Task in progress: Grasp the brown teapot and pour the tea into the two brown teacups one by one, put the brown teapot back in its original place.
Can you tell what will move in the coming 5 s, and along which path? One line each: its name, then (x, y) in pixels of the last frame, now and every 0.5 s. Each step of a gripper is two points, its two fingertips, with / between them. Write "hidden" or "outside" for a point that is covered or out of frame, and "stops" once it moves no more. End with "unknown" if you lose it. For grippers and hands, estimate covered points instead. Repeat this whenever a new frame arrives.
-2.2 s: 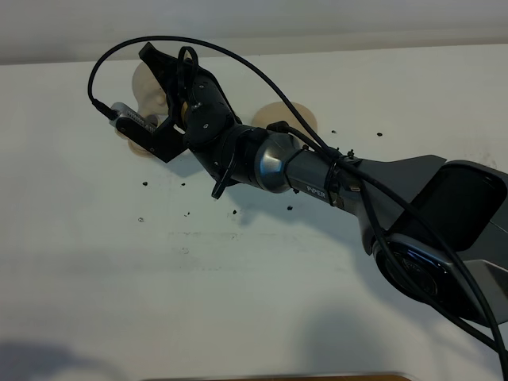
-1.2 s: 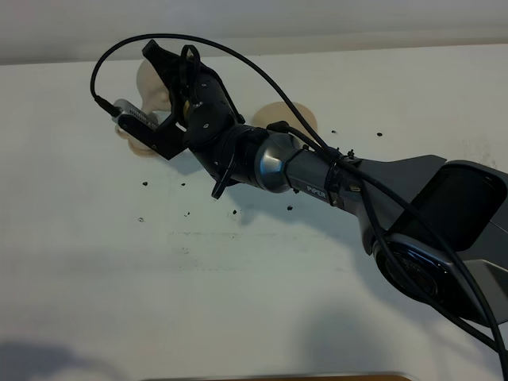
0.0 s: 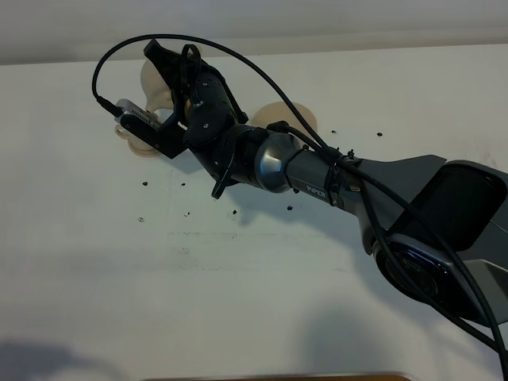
brown teapot: (169, 81) (169, 81) (169, 81) (165, 83) (164, 81) (164, 74) (180, 53) (176, 95) (158, 156) (163, 146) (195, 122)
black robot gripper: (185, 80)/(192, 73) (185, 80)/(192, 73) (185, 81)/(192, 73) (182, 83)/(189, 76) (180, 84)/(188, 77) (182, 87)/(189, 80) (199, 75)/(207, 70) (198, 122)/(207, 117) (181, 180)/(190, 176) (190, 169)/(199, 164) (223, 145)/(232, 140)

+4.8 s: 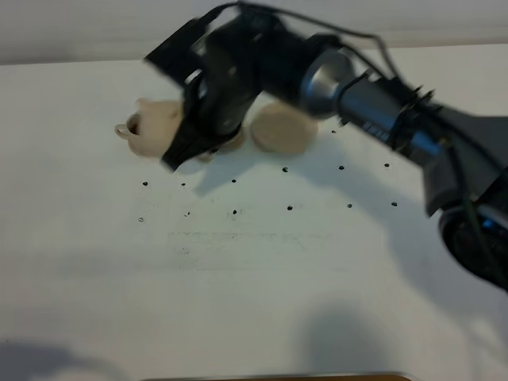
brown teapot: (168, 131) (236, 109) (270, 106) (282, 111) (288, 114) stops
black robot gripper: (198, 154)/(208, 149) (259, 130)/(269, 125) (291, 126)/(301, 120) (301, 130)/(311, 125) (304, 136)/(323, 125) (318, 136)/(351, 119) (384, 118)/(411, 110) (450, 101)/(471, 102) outside outside outside

